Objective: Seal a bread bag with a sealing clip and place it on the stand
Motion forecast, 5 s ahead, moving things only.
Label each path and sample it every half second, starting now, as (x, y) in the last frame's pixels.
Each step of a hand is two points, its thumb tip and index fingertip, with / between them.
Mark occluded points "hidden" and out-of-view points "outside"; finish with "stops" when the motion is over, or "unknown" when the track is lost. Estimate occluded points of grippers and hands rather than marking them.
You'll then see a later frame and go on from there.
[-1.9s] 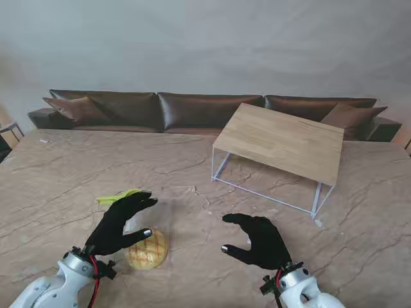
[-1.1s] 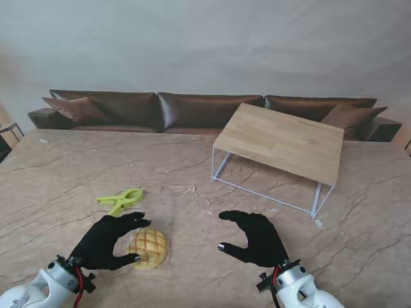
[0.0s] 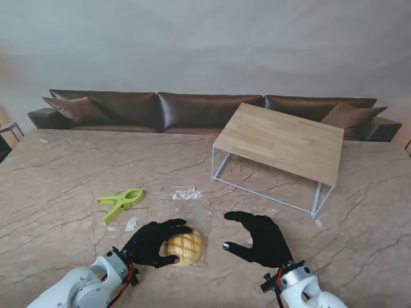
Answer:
bread in clear plastic bag: (185, 235) (197, 233) (202, 232) (202, 232) (202, 232) (202, 232) (207, 227) (207, 225) (206, 224) (206, 222) (207, 219)
left robot hand: (179, 260)/(192, 230) (191, 255)/(200, 222) (186, 248)/(192, 213) (173, 241)/(179, 205) (170, 238)/(173, 203) (166, 236)/(170, 203) (169, 219)/(168, 193) (184, 206)/(182, 178) (192, 205)/(190, 185) (196, 202)/(196, 189) (196, 199)/(199, 191)
right robot hand: (223, 246)/(224, 216) (231, 240)/(235, 218) (231, 232)/(241, 220) (228, 223)/(243, 221) (216, 214)/(232, 209) (218, 210)/(220, 203) (224, 202)/(222, 195) (222, 199)/(217, 193) (218, 198)/(212, 193) (216, 199)/(213, 183) (216, 198)/(215, 182)

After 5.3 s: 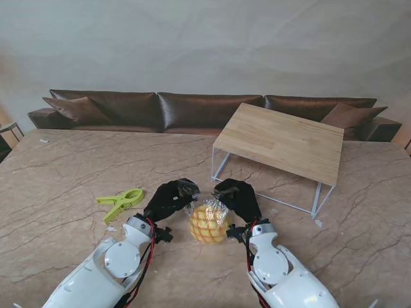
left robot hand: (195, 197)/(198, 190) (182, 187)/(193, 183) (189, 190)/(198, 181) (202, 205)/(203, 193) (200, 206)/(201, 195) (200, 208)/(202, 198) (198, 208)/(201, 199) (190, 206)/(193, 194) (160, 202)/(162, 181) (127, 207)/(125, 181) (119, 218)/(118, 192)
right robot hand: (215, 195)/(215, 189) (220, 195)/(216, 188) (218, 195)/(215, 187) (218, 197)/(215, 190) (226, 198)/(224, 187) (216, 206)/(217, 181) (211, 209)/(212, 186) (217, 204)/(216, 196) (218, 202)/(216, 194) (215, 203)/(213, 196) (212, 203)/(209, 196)

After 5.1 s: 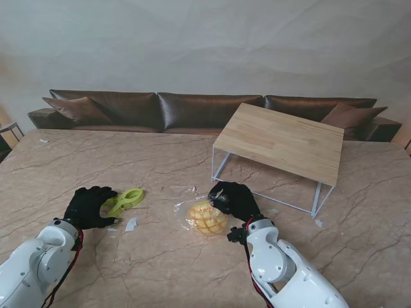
green sealing clip: (122, 202) (122, 202) (123, 202) (123, 201) (124, 200) (126, 198) (126, 195) (127, 194) (126, 193) (127, 192) (129, 189)
left robot hand: (118, 220)/(117, 194) (119, 219)/(121, 193) (120, 216)/(124, 191) (120, 214)/(124, 190) (121, 215)/(125, 189) (123, 211)/(127, 187) (123, 205)/(127, 185) (123, 202)/(127, 183) (124, 202)/(128, 183) (128, 201)/(130, 182) (131, 199)/(131, 181)

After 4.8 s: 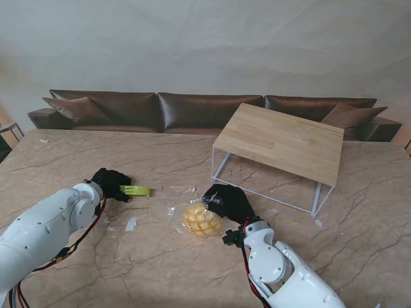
green sealing clip: (128, 191) (130, 187) (132, 188) (129, 199) (120, 201) (141, 191) (157, 195) (165, 195) (171, 198) (176, 201) (178, 201)
left robot hand: (130, 200)/(131, 181) (132, 199)/(132, 180) (134, 198)/(132, 182) (127, 208)/(127, 194) (116, 209)/(118, 192) (132, 199)/(140, 178) (144, 200)/(157, 179) (150, 200)/(165, 179) (156, 201)/(172, 181) (160, 203)/(177, 184) (162, 204)/(178, 184)

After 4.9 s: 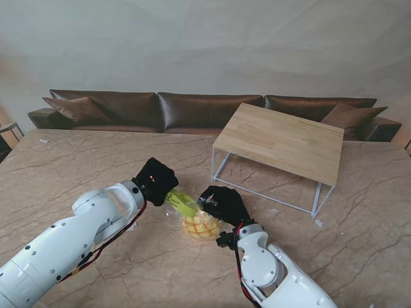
bread in clear plastic bag: (197, 219) (197, 220) (198, 219) (203, 200) (234, 161) (268, 128) (271, 137) stops
green sealing clip: (178, 201) (177, 203) (173, 197) (177, 175) (210, 130) (250, 96) (272, 111) stops
left robot hand: (162, 203)/(177, 184) (166, 210)/(180, 186) (170, 212)/(175, 177) (152, 203)/(145, 172) (149, 205)/(143, 175) (147, 204)/(140, 176) (145, 204)/(139, 178) (149, 204)/(143, 178) (155, 201)/(150, 175) (161, 199)/(157, 172) (166, 202)/(163, 174)
right robot hand: (201, 207)/(199, 199) (201, 207)/(199, 199) (202, 205)/(200, 196) (208, 186)/(205, 178) (243, 145)/(241, 135) (277, 112)/(276, 100) (288, 131)/(287, 123) (287, 128)/(300, 114) (276, 135)/(290, 107) (240, 179)/(245, 142) (235, 212)/(238, 176)

